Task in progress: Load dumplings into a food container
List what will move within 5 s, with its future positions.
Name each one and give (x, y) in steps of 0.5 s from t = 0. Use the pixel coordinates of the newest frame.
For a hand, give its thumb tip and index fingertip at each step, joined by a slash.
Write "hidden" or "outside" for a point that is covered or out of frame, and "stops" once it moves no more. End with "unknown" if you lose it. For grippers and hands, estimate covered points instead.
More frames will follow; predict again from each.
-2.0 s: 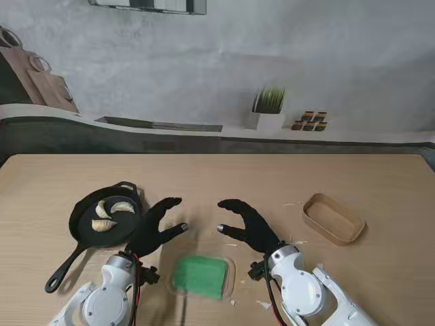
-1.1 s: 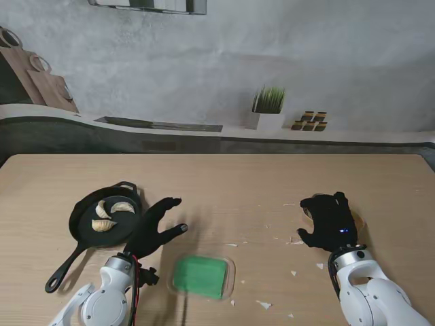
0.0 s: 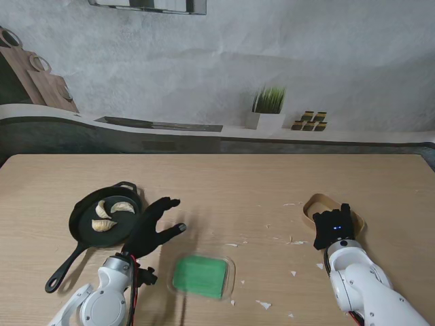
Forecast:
brown paper food container: (333, 219) (312, 211) (263, 197) (217, 213) (212, 217) stops
left hand: (185, 227)/(179, 202) (181, 225)/(175, 200) (175, 223)/(168, 197) (160, 218)/(152, 191) (159, 217)/(151, 190) (159, 217)/(151, 190) (162, 218)/(154, 191) (166, 229)/(159, 199) (121, 233)/(126, 205) (107, 224)/(117, 200) (114, 220)/(127, 200)
right hand: (316, 244)/(315, 217) (307, 236)/(298, 211) (265, 223)/(253, 199) (218, 238)/(205, 213) (208, 239)/(198, 216) (203, 242)/(196, 212) (196, 230)/(195, 196) (236, 217)/(239, 190) (252, 215)/(256, 189) (256, 211)/(260, 186) (260, 208)/(265, 184)

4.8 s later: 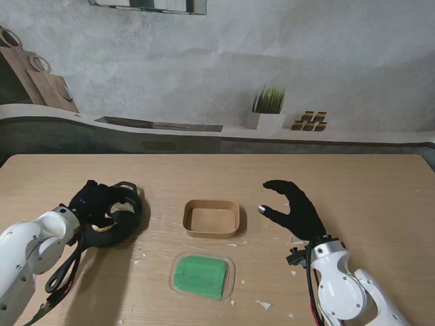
dumpling: (123, 207) (123, 207) (123, 208) (123, 208) (123, 208) (121, 204) (148, 196) (190, 197) (196, 206) (201, 213) (201, 213)
left hand: (113, 221)/(124, 200) (117, 218)/(130, 200) (122, 217)/(133, 202) (127, 217)/(135, 203) (128, 216)/(135, 203) (121, 210)/(130, 196) (145, 199)/(153, 186) (186, 198)/(190, 188) (192, 209)/(197, 199) (199, 214)/(204, 199) (151, 218)/(155, 198)
right hand: (259, 209)/(264, 185) (261, 206)/(266, 184) (261, 206)/(267, 184) (262, 205)/(267, 185) (263, 204)/(268, 186) (263, 204)/(267, 187) (265, 203)/(269, 185) (267, 202)/(271, 183) stops

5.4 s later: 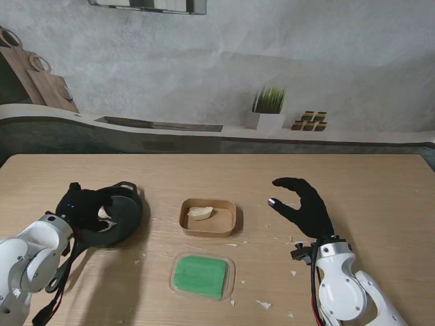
dumpling: (103, 225) (103, 225) (104, 224) (105, 221) (105, 217) (106, 213) (110, 205) (165, 205) (217, 227) stops
left hand: (107, 225)/(111, 202) (103, 230)/(105, 208) (104, 231)/(108, 213) (106, 229)/(113, 213) (106, 225)/(113, 209) (106, 220)/(113, 204) (107, 213)/(116, 198) (159, 201)/(166, 190) (198, 199)/(205, 189) (176, 202)/(184, 183) (107, 213)/(123, 185)

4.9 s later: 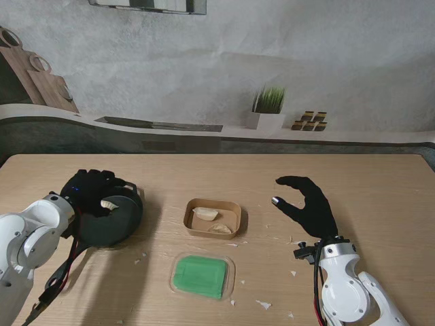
dumpling: (106, 205) (106, 205) (106, 205) (107, 206) (107, 207) (106, 210) (105, 211) (109, 206) (138, 195) (191, 199) (211, 211)
left hand: (109, 212)/(125, 183) (97, 218)/(109, 197) (102, 217)/(114, 198) (104, 218)/(116, 200) (105, 218)/(116, 203) (104, 219)/(114, 205) (103, 220)/(112, 206) (107, 214)/(116, 201) (137, 202)/(146, 189) (190, 205)/(195, 193) (208, 216)/(213, 205)

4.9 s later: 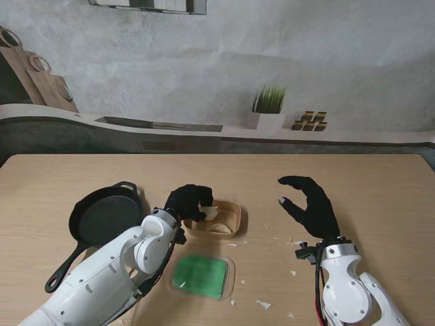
dumpling: (207, 211) (226, 215) (225, 218) stops
left hand: (205, 216)/(209, 204) (222, 218)/(228, 209) (222, 217)/(232, 202) (191, 224)/(187, 206) (166, 264)/(156, 252) (169, 274)/(158, 265) (173, 270)/(161, 264) (177, 270)/(164, 264) (182, 269)/(169, 264) stops
right hand: (280, 199)/(279, 180) (279, 199)/(278, 180) (279, 199)/(278, 180) (267, 218)/(266, 199) (242, 273)/(247, 255) (230, 289)/(240, 276) (226, 289)/(237, 279) (223, 285)/(235, 277) (222, 285)/(235, 276) (220, 278)/(234, 272) (220, 280)/(231, 272)

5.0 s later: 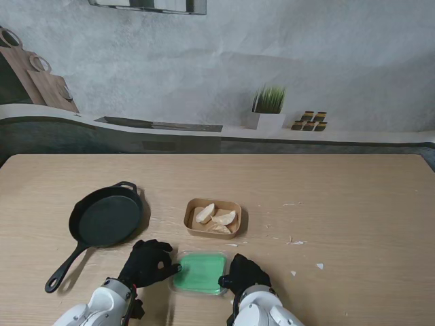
clear lid with green label: (200, 273) (200, 272) (198, 269) (205, 250) (204, 240) (203, 239) (203, 240) (203, 239) (203, 224) (205, 210) (209, 210)
left hand: (180, 268)/(169, 264) (180, 268)/(169, 264) (177, 268)/(167, 264) (168, 249)/(157, 234) (170, 242)/(162, 227) (175, 240)/(170, 232) (182, 239)/(173, 232) (187, 236)/(174, 228) (188, 223)/(176, 217) (186, 209)/(175, 207) (186, 201)/(175, 183)
right hand: (220, 280)/(231, 272) (218, 282)/(230, 272) (217, 278)/(227, 266) (220, 263)/(231, 251) (218, 255)/(231, 242) (217, 255)/(231, 242) (218, 257)/(232, 245) (217, 258)/(231, 246) (220, 240)/(230, 227) (222, 219)/(231, 209) (222, 216)/(232, 206)

